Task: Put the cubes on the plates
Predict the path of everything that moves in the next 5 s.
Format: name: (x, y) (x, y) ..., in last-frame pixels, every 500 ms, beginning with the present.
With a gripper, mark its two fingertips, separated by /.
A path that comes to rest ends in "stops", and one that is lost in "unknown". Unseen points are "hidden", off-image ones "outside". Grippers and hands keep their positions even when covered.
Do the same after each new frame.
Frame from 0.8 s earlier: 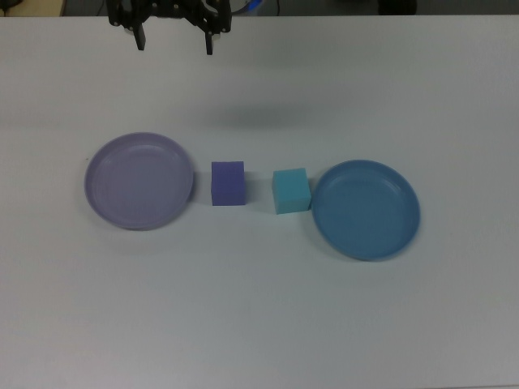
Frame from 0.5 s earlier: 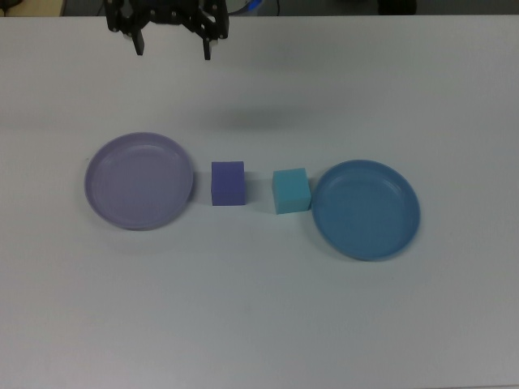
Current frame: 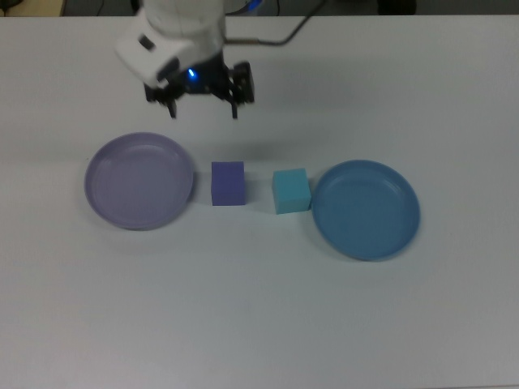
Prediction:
purple cube: (228, 183) (228, 183) (228, 183) (228, 183) (225, 185) (197, 181) (143, 171) (146, 173) stops
gripper: (178, 116)/(234, 116) (192, 164)/(242, 164) (192, 173)/(241, 172) (203, 181)/(250, 179) (212, 186)/(243, 185) (191, 177)/(223, 180) (131, 164)/(161, 168) (126, 165)/(166, 170) (154, 166)/(203, 169) (227, 171)/(277, 167) (273, 175)/(321, 168)

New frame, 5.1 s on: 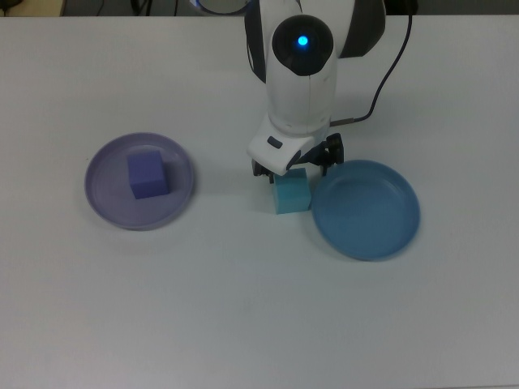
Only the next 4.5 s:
light blue cube: (292, 191) (292, 191) (290, 193) (300, 184) (333, 185) (357, 190) (356, 195) stops
gripper: (274, 179)/(322, 172) (265, 186)/(312, 180) (273, 191)/(305, 187) (278, 181)/(308, 177) (341, 174)/(371, 169) (340, 191)/(369, 186) (340, 179)/(391, 171) (280, 101)/(339, 100) (193, 46)/(252, 56) (161, 36)/(221, 45)

